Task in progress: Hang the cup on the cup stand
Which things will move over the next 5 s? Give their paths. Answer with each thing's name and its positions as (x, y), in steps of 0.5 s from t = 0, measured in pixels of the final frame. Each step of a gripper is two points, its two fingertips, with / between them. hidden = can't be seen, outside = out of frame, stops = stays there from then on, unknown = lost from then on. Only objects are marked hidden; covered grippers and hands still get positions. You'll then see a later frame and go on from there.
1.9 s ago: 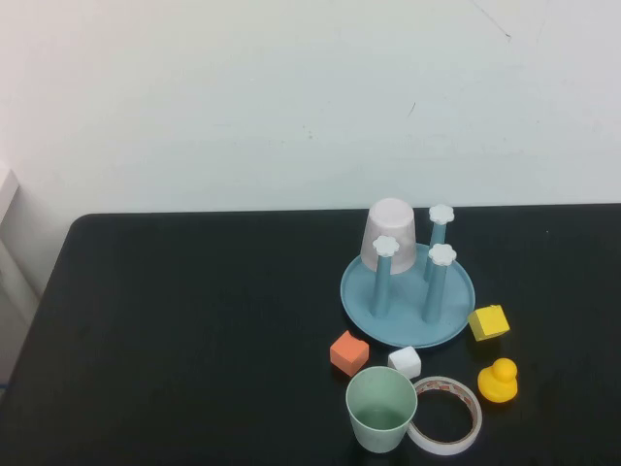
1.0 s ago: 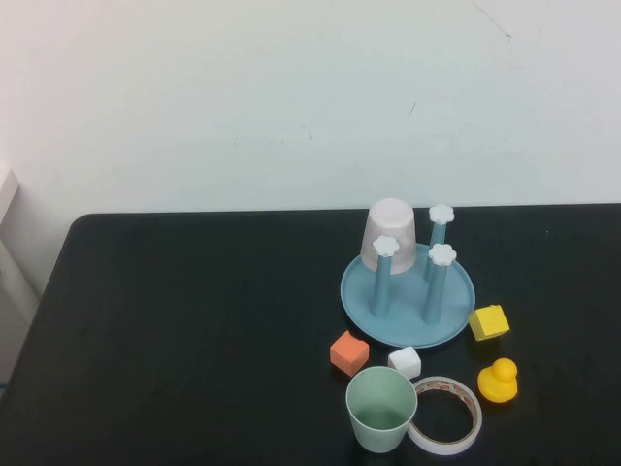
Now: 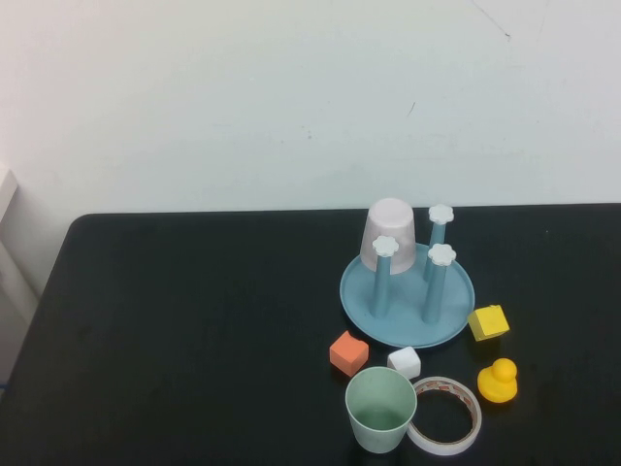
light green cup: (381, 409) (381, 409) (381, 409) (381, 409) (379, 412) (375, 416) (359, 375) (327, 321) (290, 265) (279, 223) (279, 224)
robot's left gripper: outside (4, 389)/(4, 389) (197, 318)/(197, 318) (330, 359)/(338, 367) (357, 384)/(397, 403) (356, 412)/(369, 418) (367, 353)/(369, 354) (300, 280)/(302, 281) (255, 211)/(257, 212) (246, 193)/(248, 194) (246, 193)/(248, 194)
robot's right gripper: outside outside outside outside outside outside outside outside outside outside (579, 346)/(576, 361)

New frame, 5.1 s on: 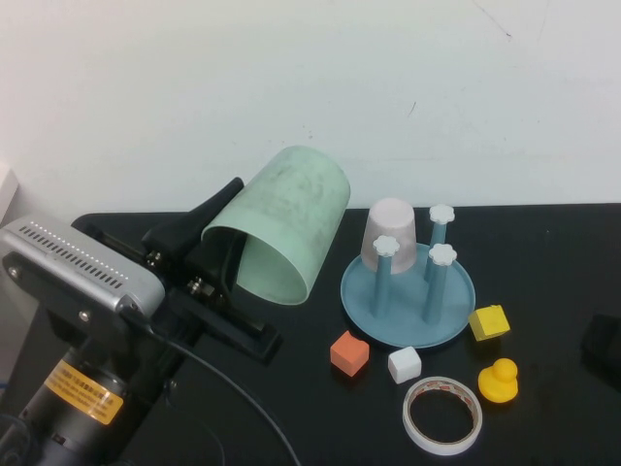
light green cup: (279, 224) (288, 235) (288, 238) (283, 235) (278, 231) (285, 207) (313, 155) (340, 102) (367, 98) (366, 152) (377, 169)
robot's left gripper: (246, 193)/(248, 194) (256, 203)/(259, 204) (257, 204)/(260, 205) (245, 199)/(247, 201) (252, 211)/(254, 212) (246, 205)/(248, 206) (234, 205)/(270, 222) (120, 183)/(141, 186) (42, 377)/(42, 377) outside outside
robot's right gripper: (581, 335)/(581, 351) (563, 289)/(561, 323) (360, 242)/(386, 291) (288, 173)/(320, 230) (258, 179)/(293, 240) (254, 170)/(287, 213) (260, 130)/(296, 155) (311, 75)/(348, 66) (338, 77)/(375, 60) (334, 149)/(364, 109) (351, 191)/(372, 142)

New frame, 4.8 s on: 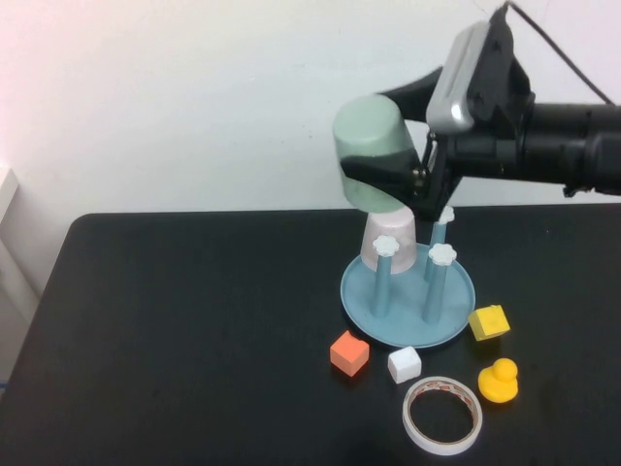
light green cup: (376, 153) (378, 191) (381, 215) (386, 219) (384, 243) (383, 276) stops
robot's right gripper: (345, 162)/(368, 110) (353, 199)/(376, 157) (356, 217)/(380, 182) (362, 221)/(388, 189) (361, 222)/(389, 190) (362, 235)/(395, 207) (403, 125)/(405, 123) (525, 119)/(525, 118) outside outside outside

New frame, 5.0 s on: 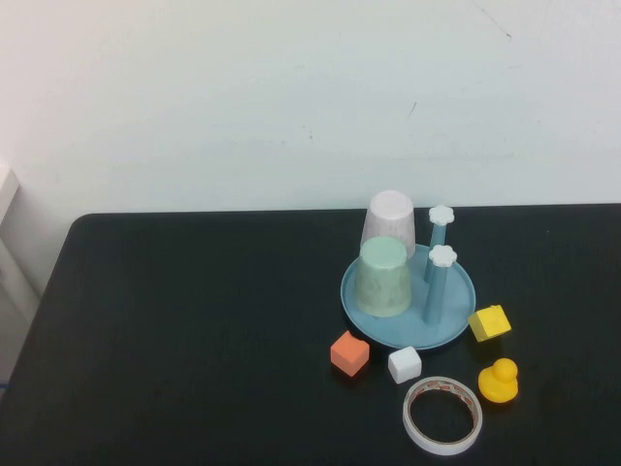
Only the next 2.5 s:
robot's left gripper: outside outside outside outside (48, 453)/(48, 453) outside

